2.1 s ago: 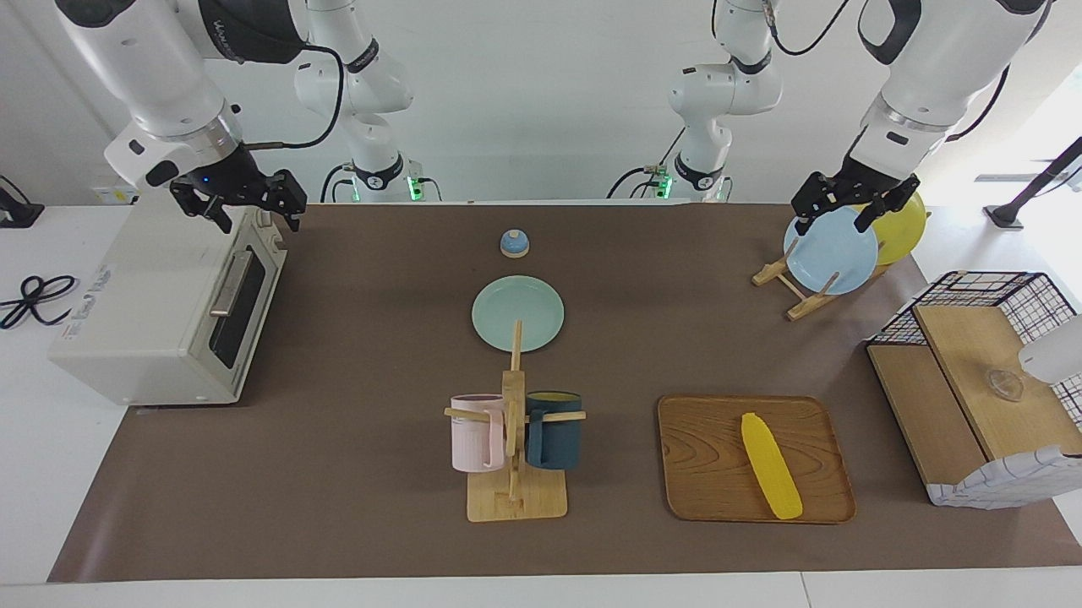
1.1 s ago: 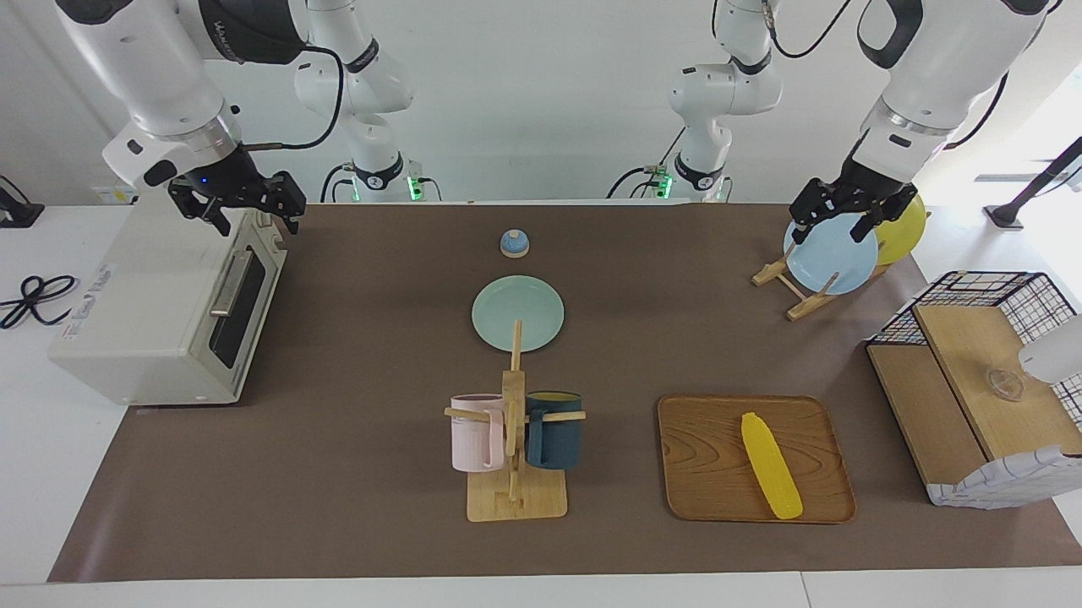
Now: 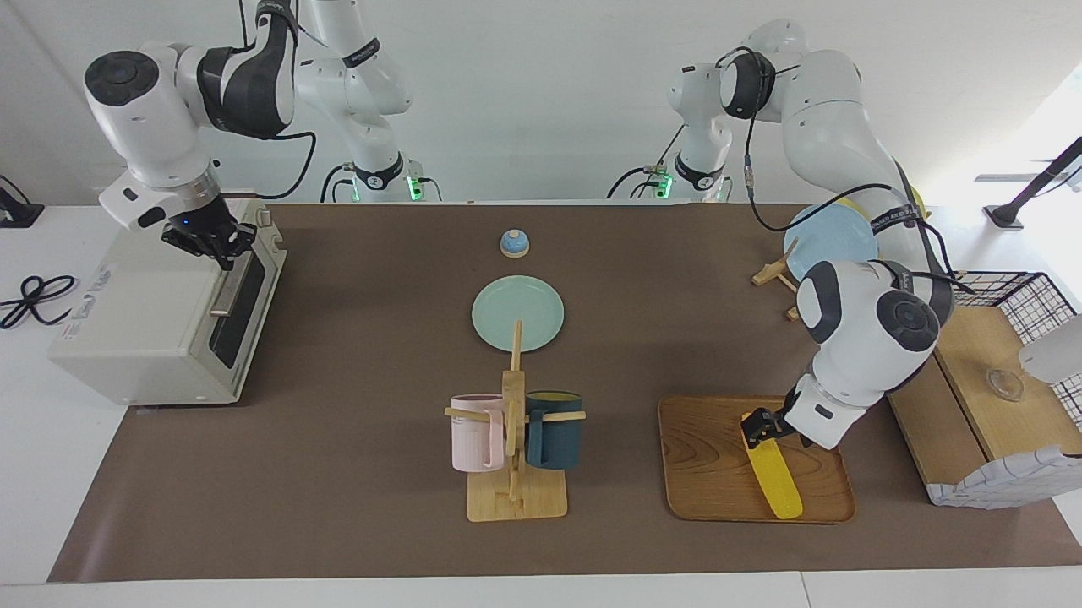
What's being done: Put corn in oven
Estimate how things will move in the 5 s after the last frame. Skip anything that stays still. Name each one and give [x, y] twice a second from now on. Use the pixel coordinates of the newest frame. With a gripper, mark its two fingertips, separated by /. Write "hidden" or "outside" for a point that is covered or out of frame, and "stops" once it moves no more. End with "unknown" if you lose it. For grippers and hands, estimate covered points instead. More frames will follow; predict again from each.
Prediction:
yellow corn cob: [771, 464] [771, 465] [773, 463] [755, 431] [648, 319] [549, 305] [529, 308] [525, 311] stops
oven door with glass window: [245, 309] [245, 309] [245, 309] [246, 309] [252, 311] [269, 315] [284, 323] [294, 330] stops
robot's left gripper: [755, 447]/[806, 444] [754, 473]/[804, 470] [765, 478]/[795, 476] [765, 447]/[794, 445] [636, 333]/[665, 331] [528, 309]/[556, 309] [506, 317]/[532, 318] [509, 317]/[535, 319] [525, 312]/[570, 314] [663, 305]/[714, 302] [787, 276]/[840, 274]
robot's right gripper: [226, 266]/[227, 266] [223, 274]/[224, 274] [225, 276]/[225, 276] [233, 278]/[234, 278] [262, 282]/[262, 282] [293, 296]/[293, 296] [329, 324]/[330, 324] [342, 338]/[343, 338] [344, 340]/[344, 340] [380, 338]/[380, 338] [487, 288]/[511, 288]

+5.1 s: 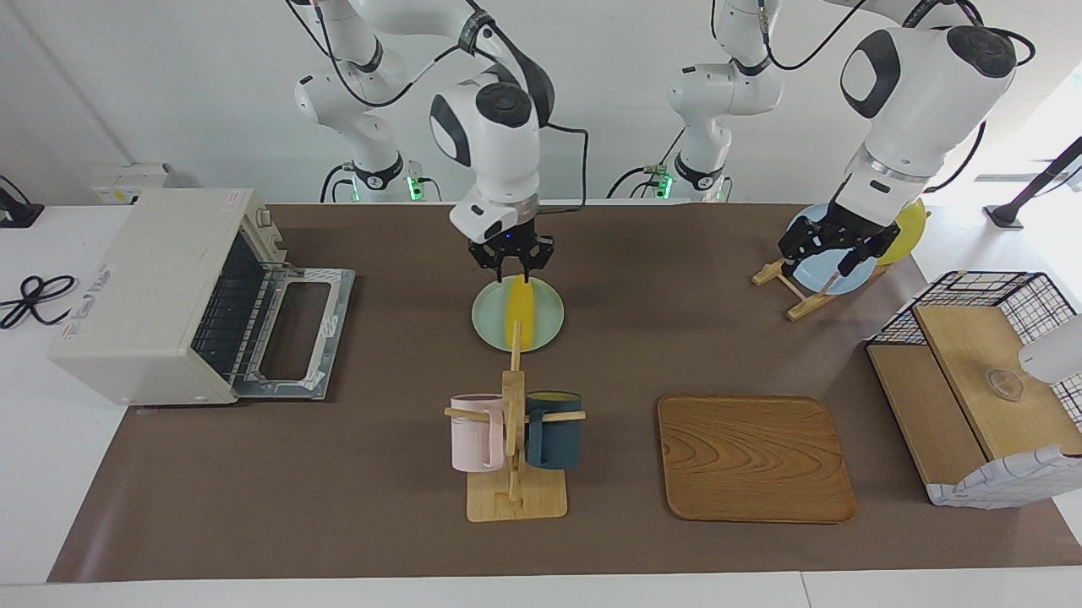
yellow corn cob: [521, 312] [521, 312] [521, 312] [519, 311] [497, 313] [437, 310] [332, 300] [253, 305] [229, 307] [231, 302] [241, 300]
pale green plate: [517, 312] [517, 312] [517, 312] [516, 312] [497, 314] [439, 312] [330, 303] [260, 307] [237, 309] stops
robot's left gripper: [790, 274]/[842, 272] [786, 244]/[839, 243] [805, 239]/[863, 236] [800, 262]/[856, 260] [806, 254]/[864, 251] [811, 242]/[870, 239] stops
robot's right gripper: [498, 282]/[522, 282] [565, 306]/[586, 309] [560, 316]/[580, 319] [555, 315]/[567, 317] [549, 315]/[550, 315] [495, 311]/[495, 311] [390, 295]/[391, 295] [304, 294]/[305, 294] [286, 298]/[287, 298] [268, 296]/[287, 295] [277, 298]/[303, 297]

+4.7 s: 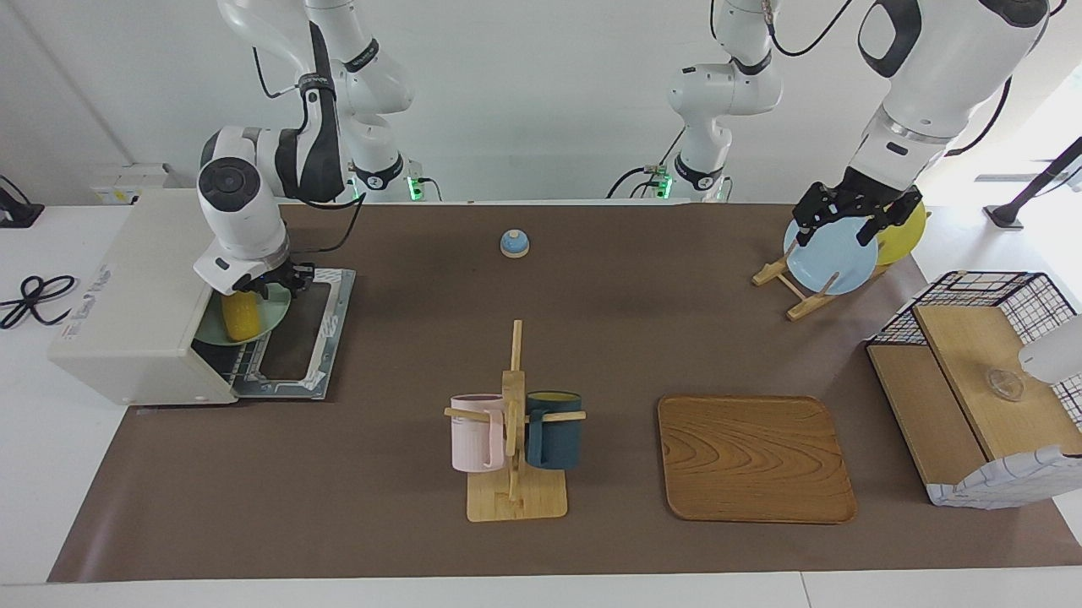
yellow corn cob: [238, 299] [243, 301] [245, 302] [247, 302] [247, 302] [246, 302] [233, 299] [220, 298] [208, 302] hidden hidden
pale green plate: [240, 302] [243, 304] [244, 304] [245, 304] [245, 304] [244, 304] [234, 301] [223, 299] [210, 302] hidden hidden
oven door with glass window: [296, 333] [296, 333] [296, 333] [296, 333] [296, 333] [295, 332] [285, 324] [274, 317] [251, 311] stops
robot's right gripper: [266, 296]/[292, 295] [293, 298]/[316, 298] [352, 305]/[352, 305] [363, 305]/[364, 305] [361, 300]/[362, 300] [353, 301]/[354, 301] [347, 291]/[348, 291] [313, 269]/[313, 269] [263, 251]/[264, 251] [245, 246]/[248, 246] [242, 233]/[247, 232]

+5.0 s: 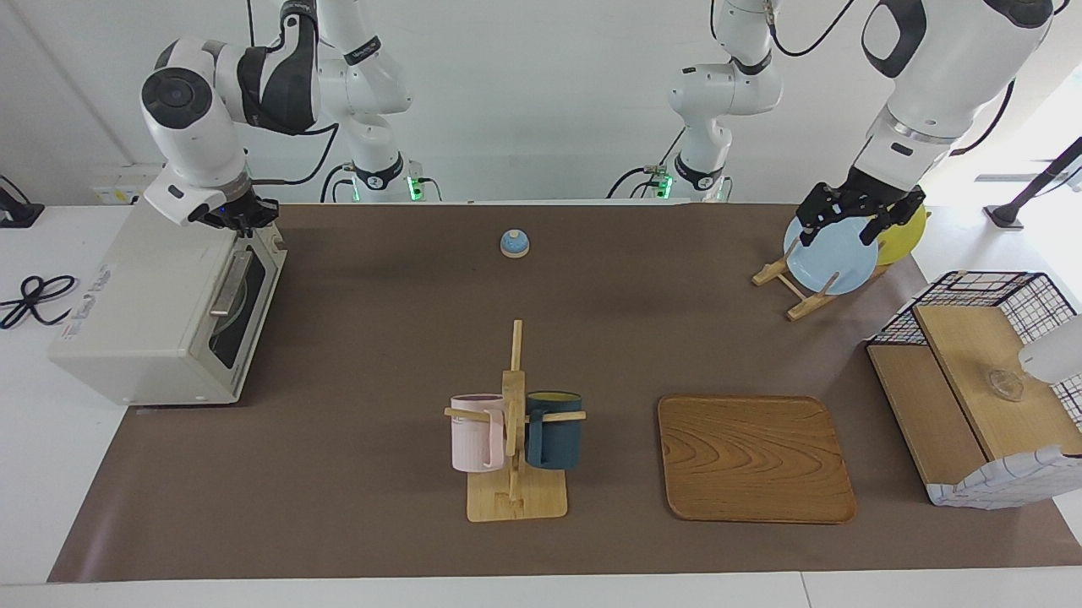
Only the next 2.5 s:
robot's right gripper: [242, 233]/[247, 233] [226, 217]/[268, 215] [217, 226]/[280, 220] [235, 229]/[296, 227] stops

